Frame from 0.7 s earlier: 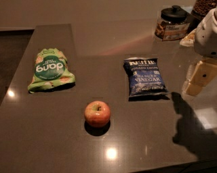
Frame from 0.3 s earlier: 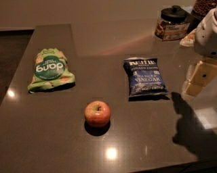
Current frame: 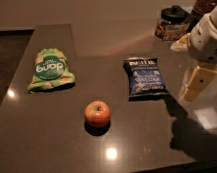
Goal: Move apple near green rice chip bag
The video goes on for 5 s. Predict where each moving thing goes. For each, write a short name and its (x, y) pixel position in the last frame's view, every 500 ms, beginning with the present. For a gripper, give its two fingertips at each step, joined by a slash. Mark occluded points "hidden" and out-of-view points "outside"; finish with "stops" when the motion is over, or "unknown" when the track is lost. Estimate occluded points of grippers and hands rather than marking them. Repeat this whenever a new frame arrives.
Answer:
red apple: (97, 114) (97, 114) (97, 114) (97, 114) (97, 114) (97, 114) (97, 114) (94, 111) (85, 100) (74, 90) (71, 89)
robot gripper: (171, 48)/(182, 104) (151, 58)/(169, 118) (134, 69)/(153, 129) (118, 79)/(136, 137) (103, 89)/(119, 146) (97, 92)/(111, 144) (92, 96)/(102, 141) (88, 97)/(93, 126) (79, 87)/(83, 114) (69, 78)/(73, 103) (66, 77)/(69, 101)

